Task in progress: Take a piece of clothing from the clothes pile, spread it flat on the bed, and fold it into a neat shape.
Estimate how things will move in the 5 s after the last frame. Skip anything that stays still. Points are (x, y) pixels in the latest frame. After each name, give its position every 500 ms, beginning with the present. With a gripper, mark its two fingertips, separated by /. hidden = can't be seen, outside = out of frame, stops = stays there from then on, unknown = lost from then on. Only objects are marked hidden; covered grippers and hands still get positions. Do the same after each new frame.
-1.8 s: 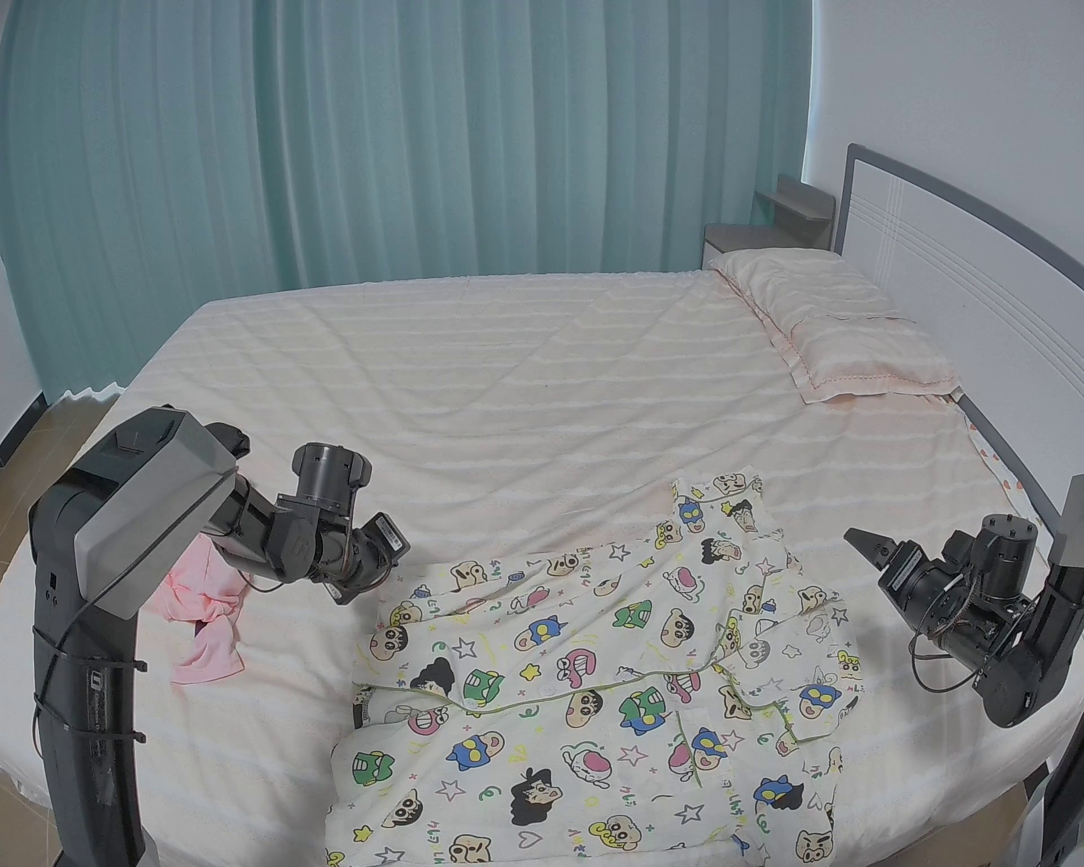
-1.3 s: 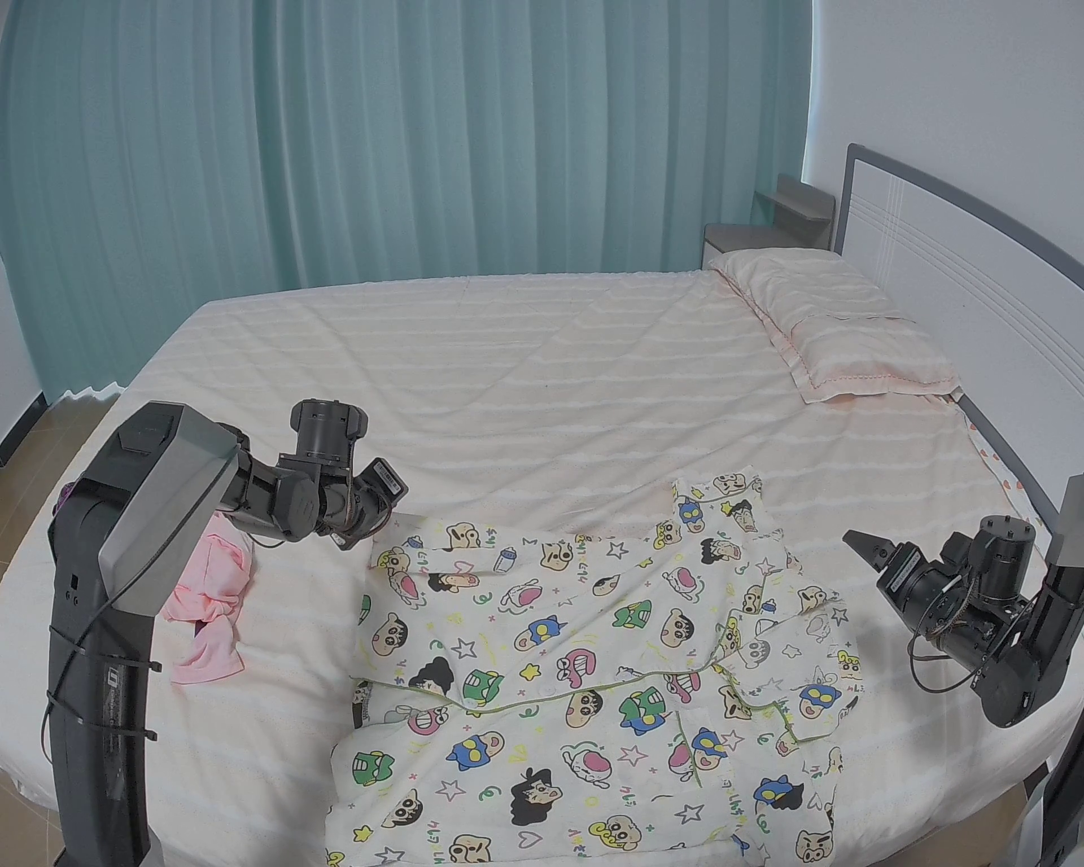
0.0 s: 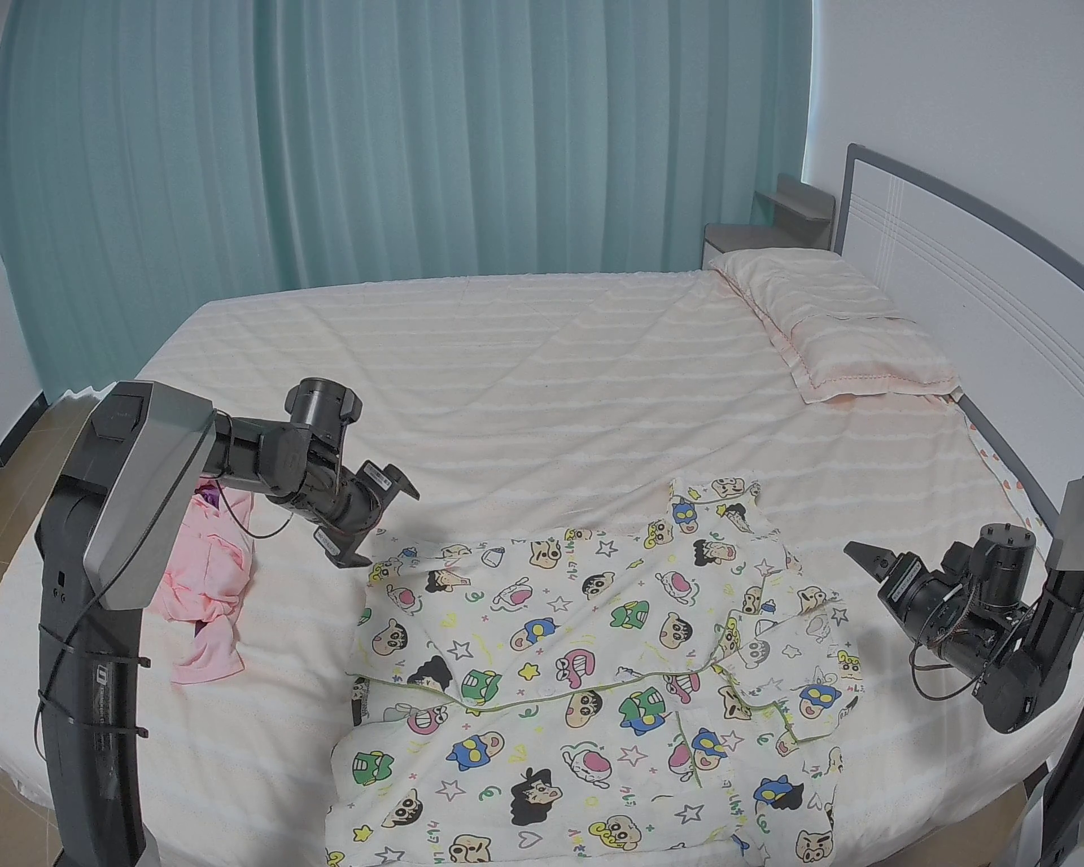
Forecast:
robot's left gripper: (373, 570)/(419, 510) (408, 580)/(459, 526) (380, 551)/(424, 500) (364, 523)/(405, 467) (358, 503)/(400, 441) (346, 647)/(402, 601) (328, 767)/(395, 754) (324, 770)/(393, 760) (341, 771)/(378, 766) (351, 737)/(354, 737) (325, 685)/(328, 683)
robot's right gripper: (850, 548)/(884, 592) (853, 544)/(886, 590) (847, 550)/(880, 594) (844, 556)/(877, 600) (845, 563)/(879, 607) (846, 584)/(881, 628) (858, 597)/(894, 645) (852, 591)/(886, 642) (834, 598)/(867, 650) (827, 601)/(862, 652) (826, 601)/(861, 652)

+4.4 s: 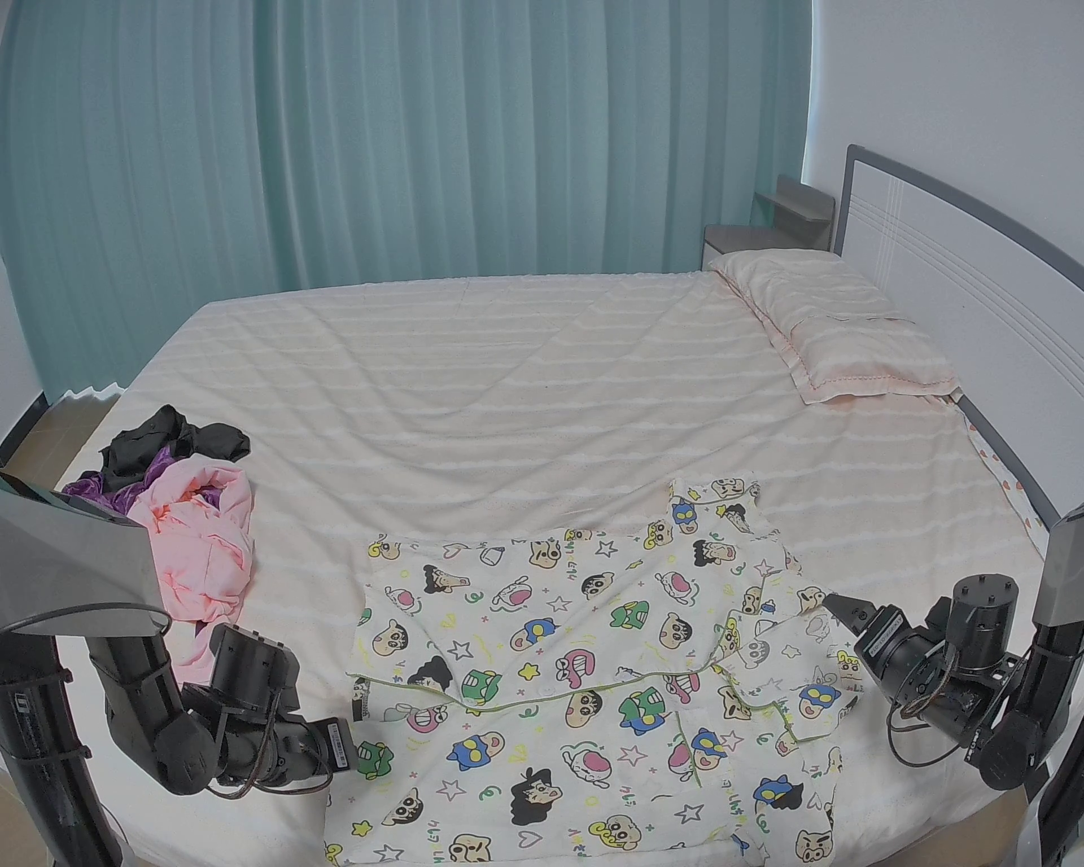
white cartoon-print pajama shirt: (594, 694) (593, 688) (593, 681) (591, 676) (591, 674) (594, 674) (594, 672) (593, 659) (593, 619) stops
robot's left gripper: (352, 750)/(355, 749) (329, 694)/(332, 692) (316, 662)/(318, 660) (308, 647)/(310, 646) (310, 637)/(312, 636) (289, 673)/(346, 639) (273, 716)/(331, 684) (304, 782)/(366, 750) (308, 761)/(372, 728) (347, 732)/(418, 709) (371, 728)/(375, 727)
robot's right gripper: (828, 600)/(863, 651) (826, 601)/(861, 652) (826, 601)/(861, 652) (825, 601)/(861, 652) (825, 602)/(860, 653) (823, 618)/(861, 667) (818, 631)/(858, 679) (818, 632)/(858, 679) (816, 633)/(856, 680) (815, 635)/(855, 682) (812, 679)/(861, 718)

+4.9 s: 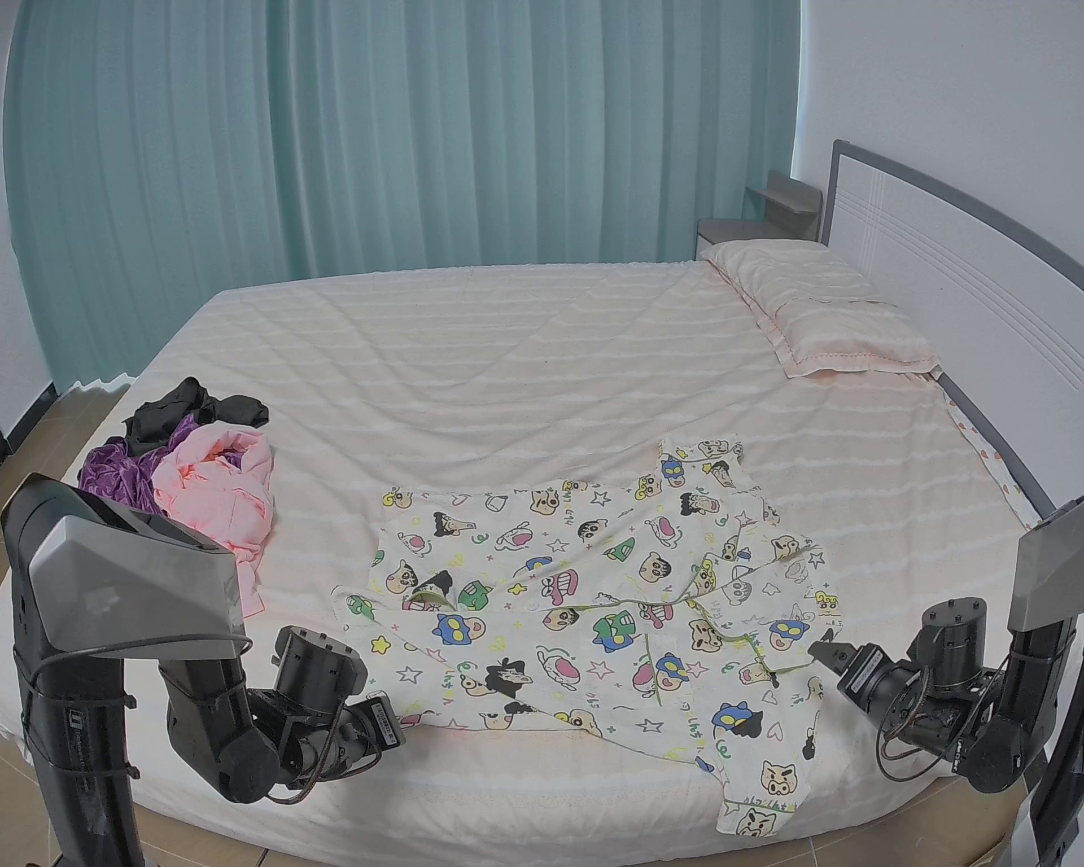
white cartoon-print pajama shirt: (593, 610) (587, 625) (583, 630) (583, 630) (581, 608) (579, 588) (579, 577) stops
robot's left gripper: (377, 727)/(381, 725) (333, 749)/(336, 749) (319, 765)/(322, 765) (284, 783)/(361, 783) (298, 790)/(366, 771) (296, 792)/(364, 772) (306, 771)/(369, 739) stops
robot's right gripper: (814, 657)/(858, 700) (794, 703)/(848, 733) (779, 728)/(837, 746) (774, 740)/(834, 756) (774, 769)/(838, 779) (756, 718)/(816, 730) (737, 695)/(792, 707) (785, 680)/(787, 680) (831, 613)/(834, 614) (815, 651)/(861, 660) (789, 683)/(832, 680)

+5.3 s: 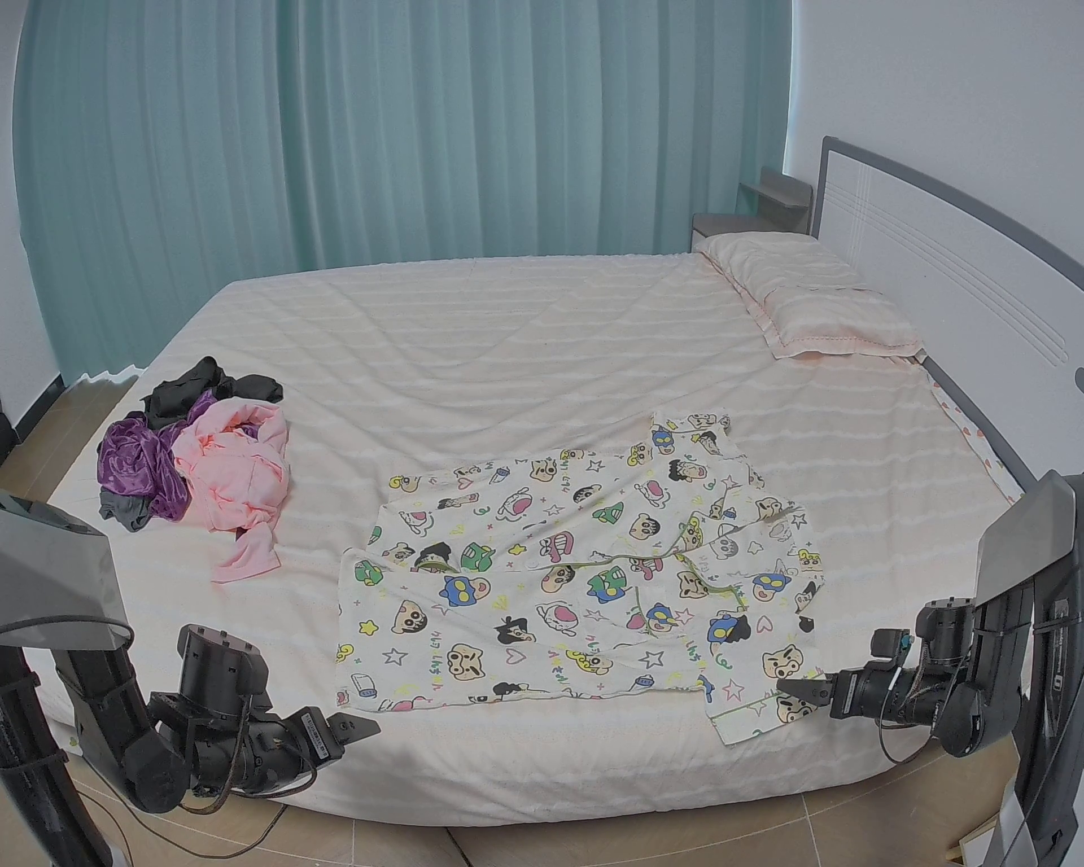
white cartoon-print pajama shirt: (586, 576) (586, 576) (587, 578) (589, 580) (590, 582) (591, 584) (592, 604) (592, 628) (592, 624) (593, 604) (593, 588)
robot's left gripper: (313, 764)/(376, 731) (311, 762)/(374, 730) (309, 729)/(370, 690) (328, 716)/(386, 671) (341, 704)/(385, 667) (349, 699)/(352, 697) (336, 718)/(340, 717) (316, 750)/(320, 749) (324, 735)/(328, 734) (335, 656)/(338, 654) (349, 611)/(352, 609)
robot's right gripper: (778, 683)/(822, 678) (778, 700)/(788, 698) (799, 712)/(801, 712) (801, 721)/(803, 721) (803, 724)/(805, 724) (810, 722)/(812, 722) (818, 777)/(820, 777) (832, 800)/(834, 799) (840, 754)/(842, 753) (842, 654)/(843, 654) (829, 593)/(831, 594)

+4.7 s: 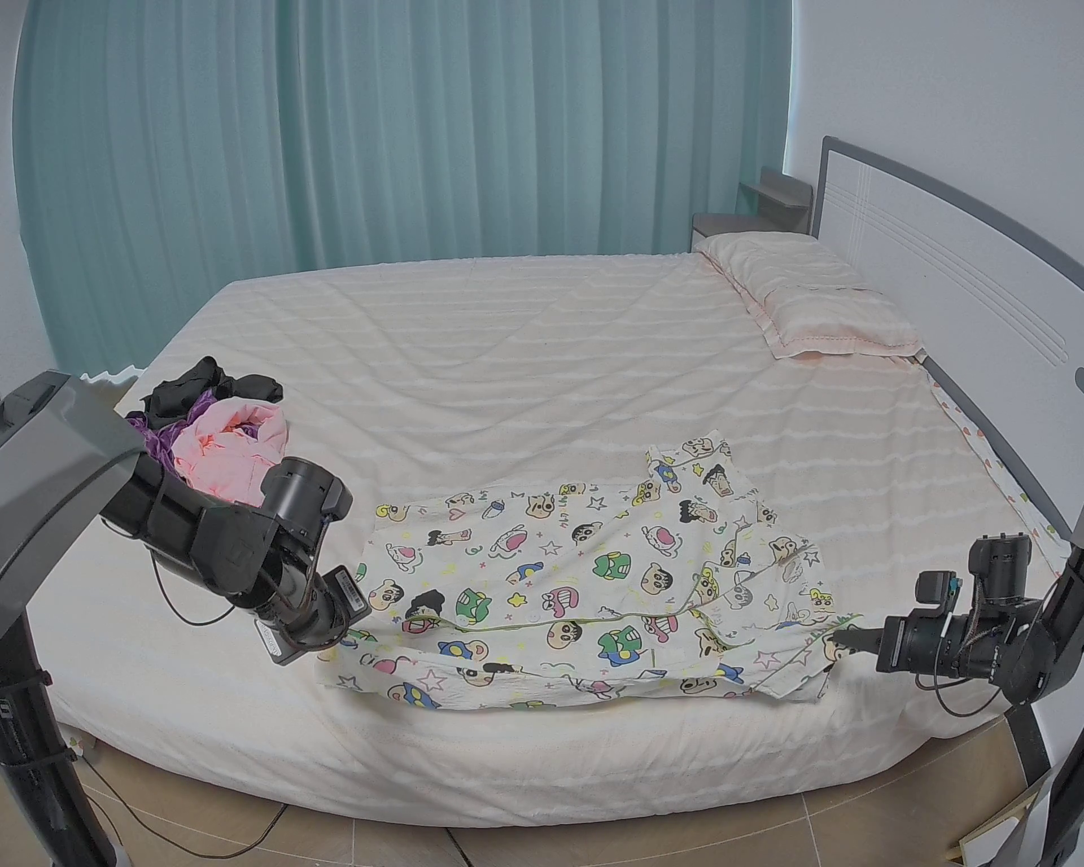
robot's left gripper: (340, 634)/(344, 632) (354, 609)/(357, 606) (362, 589)/(365, 587) (342, 613)/(392, 569) (327, 637)/(382, 579) (320, 683)/(369, 618) (318, 689)/(366, 623) (318, 690)/(366, 624) (322, 689)/(370, 622) (324, 692)/(372, 625) (340, 688)/(386, 617)
robot's right gripper: (836, 629)/(838, 629) (823, 586)/(825, 587) (810, 565)/(812, 566) (787, 551)/(827, 571) (785, 533)/(820, 580) (753, 570)/(792, 616) (752, 584)/(778, 612) (778, 603)/(779, 605) (781, 629)/(783, 631) (740, 651)/(795, 684) (717, 612)/(773, 643)

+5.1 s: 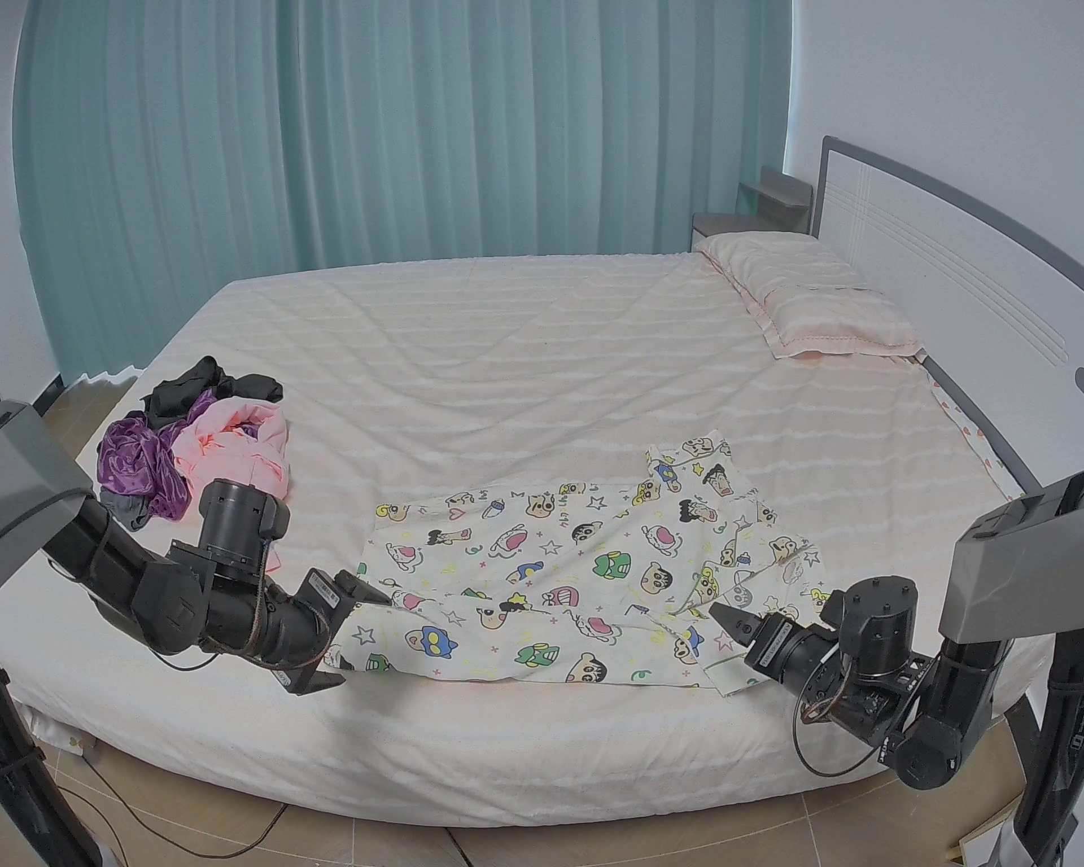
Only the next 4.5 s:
white cartoon-print pajama shirt: (593, 584) (593, 623) (593, 654) stops
robot's left gripper: (343, 677)/(387, 604) (341, 670)/(385, 599) (331, 671)/(388, 635) (327, 708)/(387, 696) (322, 715)/(382, 705) (316, 718)/(377, 712) (336, 725)/(340, 725) (308, 751)/(311, 751) (299, 767)/(301, 767) (272, 736)/(335, 726)
robot's right gripper: (718, 601)/(772, 634) (737, 585)/(787, 622) (741, 597)/(790, 633) (744, 605)/(792, 641) (741, 610)/(788, 645) (738, 612)/(786, 648) (738, 611)/(786, 647) (738, 611)/(785, 648) (740, 612)/(786, 650) (758, 602)/(802, 641)

